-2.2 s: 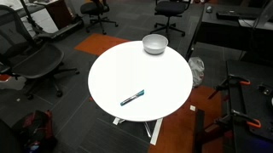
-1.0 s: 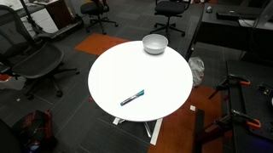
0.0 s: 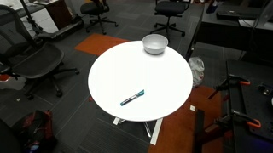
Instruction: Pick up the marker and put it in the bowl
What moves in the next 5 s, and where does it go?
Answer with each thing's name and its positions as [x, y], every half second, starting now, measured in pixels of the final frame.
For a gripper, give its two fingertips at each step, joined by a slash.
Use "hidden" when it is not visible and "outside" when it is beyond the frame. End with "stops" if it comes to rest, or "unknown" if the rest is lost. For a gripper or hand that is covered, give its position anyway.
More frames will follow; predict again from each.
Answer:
teal marker: [132, 97] [132, 97] [132, 97] [132, 97] [132, 97] [132, 97] [132, 97] [132, 97] [132, 97] [132, 97] [128, 90]
gripper: outside/[209, 10] [177, 17]/[189, 34] [161, 39]/[174, 55] [147, 52]/[160, 68] [136, 61]/[147, 77] [130, 69]/[143, 83] [128, 76]/[141, 89] [127, 82]/[139, 94] [127, 88]/[139, 100] [128, 93]/[137, 103] [130, 97]/[133, 100]

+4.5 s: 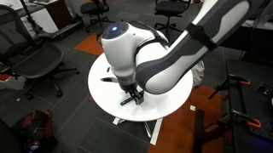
teal marker: [132, 97] [129, 91] [125, 84] [121, 75] [125, 51] [131, 30] [139, 18] [148, 22] [153, 28] [154, 35] [154, 41]
gripper: [128, 93]/[138, 103] [130, 97]/[133, 100] [128, 95]/[130, 97] [120, 76]/[122, 78] [119, 39]/[120, 41] [128, 20]/[128, 22] [138, 17]/[138, 19] [147, 21]/[146, 22] [152, 28]/[151, 30] [154, 34]/[153, 36] [156, 39]/[155, 41]

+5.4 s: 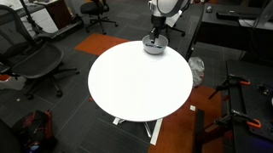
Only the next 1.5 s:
gripper: [157, 38]/[153, 43] [157, 30]/[151, 38] [162, 18]/[156, 26] [166, 14]/[160, 22]

